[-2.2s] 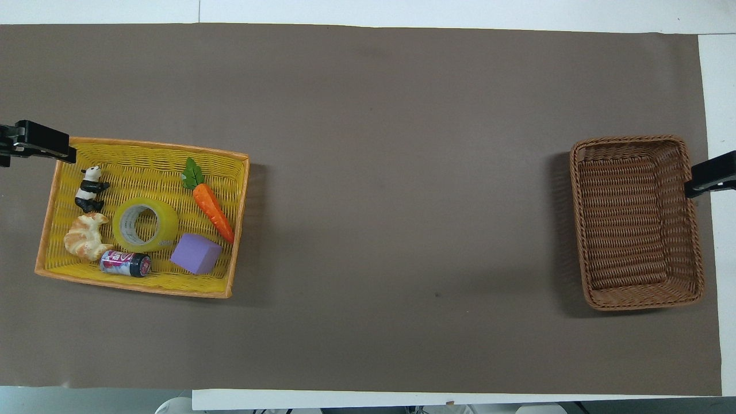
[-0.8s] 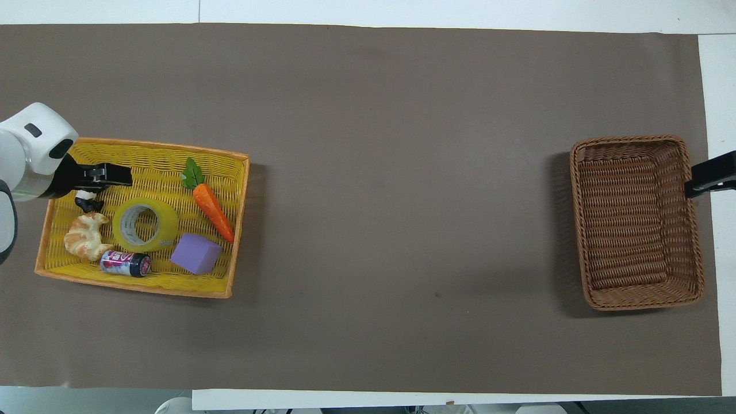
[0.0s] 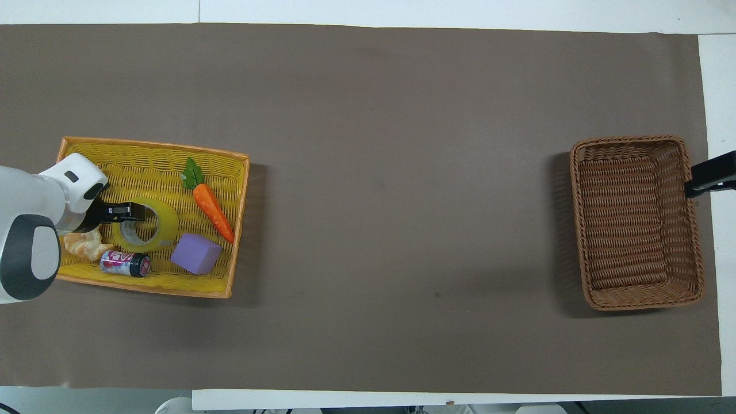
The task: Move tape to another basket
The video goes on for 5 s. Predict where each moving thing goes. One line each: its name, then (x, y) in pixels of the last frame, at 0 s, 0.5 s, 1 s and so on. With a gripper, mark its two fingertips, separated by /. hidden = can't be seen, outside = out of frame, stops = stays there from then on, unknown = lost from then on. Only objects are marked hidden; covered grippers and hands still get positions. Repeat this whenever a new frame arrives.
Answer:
yellow tape roll: (145, 224) (145, 224) (145, 224) (145, 224) (145, 224) (147, 223) (131, 199) (205, 154) (291, 152) (316, 161) (313, 159)
robot's left gripper: (142, 215)/(111, 218) (145, 222)/(116, 224) (145, 225)/(117, 226) (145, 224)/(118, 225) (145, 224)/(118, 226) (138, 225)/(126, 226) (118, 205)/(108, 205) (179, 139)/(169, 141) (283, 157)/(273, 158) (299, 165)/(289, 166) (294, 162)/(284, 163)
robot's right gripper: outside/(690, 190) outside/(690, 190) outside/(690, 190) outside/(690, 190) outside/(690, 190) outside/(690, 190) outside/(686, 191) (701, 183)/(654, 174) (649, 174)/(632, 159) (555, 173)/(548, 164) (485, 165)/(468, 156)

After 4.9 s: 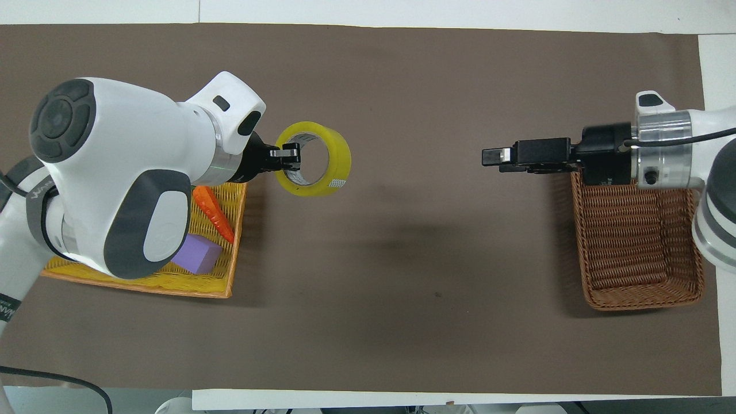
yellow tape roll: (313, 159) (312, 159) (312, 159) (311, 158) (311, 158) (311, 158) (311, 159) (311, 159) (317, 156) (384, 135) (528, 159)
robot's left gripper: (295, 162)/(284, 163) (294, 161)/(284, 163) (294, 161)/(283, 163) (292, 161)/(282, 162) (293, 161)/(282, 162) (293, 161)/(282, 163) (293, 162)/(282, 163) (293, 162)/(283, 164) (297, 157)/(268, 161) (183, 125)/(129, 138) (58, 139)/outside
robot's right gripper: (498, 165)/(482, 158) (433, 163)/(413, 151) (386, 153)/(362, 138) (362, 151)/(333, 141) (354, 146)/(323, 144) (346, 149)/(315, 149) (341, 152)/(314, 150) (334, 153)/(317, 152) (338, 152)/(321, 150) (400, 131)/(388, 126) (560, 155)/(556, 150)

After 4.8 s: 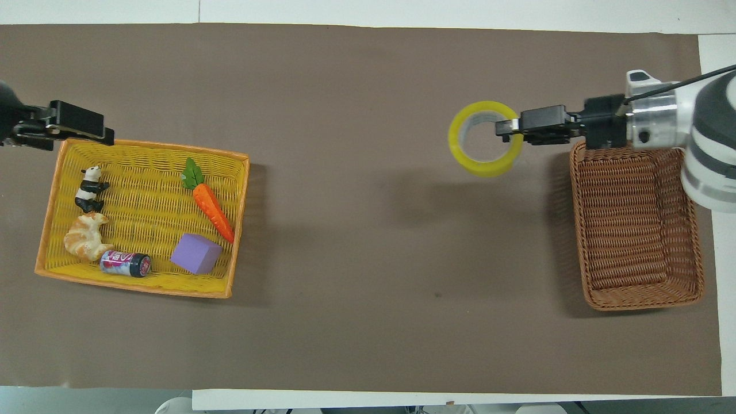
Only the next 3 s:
yellow tape roll: (485, 138) (601, 195) (635, 225) (626, 232) stops
robot's left gripper: (107, 137)/(50, 142) (29, 147)/outside (33, 149)/outside (33, 149)/outside (31, 148)/outside (43, 151)/outside (47, 143)/outside
robot's right gripper: (499, 136)/(493, 130) (637, 193)/(635, 189) (650, 222)/(645, 221) (633, 226)/(627, 226) (646, 217)/(634, 222) (693, 193)/(669, 208) outside/(700, 184)

